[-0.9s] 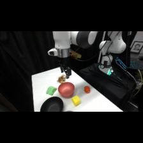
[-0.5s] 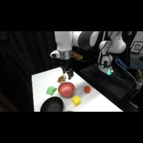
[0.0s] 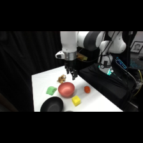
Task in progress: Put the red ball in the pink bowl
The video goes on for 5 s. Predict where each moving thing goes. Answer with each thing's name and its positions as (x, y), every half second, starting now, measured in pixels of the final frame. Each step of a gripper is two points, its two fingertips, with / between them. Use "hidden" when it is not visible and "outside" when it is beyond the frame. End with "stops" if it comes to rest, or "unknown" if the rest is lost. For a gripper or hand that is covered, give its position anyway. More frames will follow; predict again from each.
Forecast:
red ball: (87, 90) (87, 90) (87, 90) (87, 90) (87, 90) (87, 90) (87, 90) (87, 90) (87, 90) (87, 89) (86, 87)
robot gripper: (68, 74)/(73, 80) (73, 75)/(78, 81) (76, 77)/(81, 83) (79, 78)/(85, 84) (83, 80)/(88, 86) (84, 83)/(89, 89) (85, 85)/(90, 91) (85, 87)/(90, 93) (86, 89)/(88, 92) (85, 88)/(87, 90) (85, 85)/(87, 88)

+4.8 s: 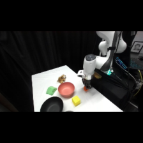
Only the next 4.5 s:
red ball: (86, 88) (86, 84) (83, 81) (79, 77) (73, 76) (67, 77) (65, 80) (64, 84) (65, 88) (66, 90)
robot gripper: (85, 87)/(87, 89) (85, 83)/(87, 86) (82, 79)/(83, 82) (78, 75)/(80, 78) (72, 74)/(73, 77) (66, 76)/(67, 78) (65, 79)/(65, 81) (64, 82)/(65, 85) (64, 85)/(64, 88) (64, 87)/(64, 90)

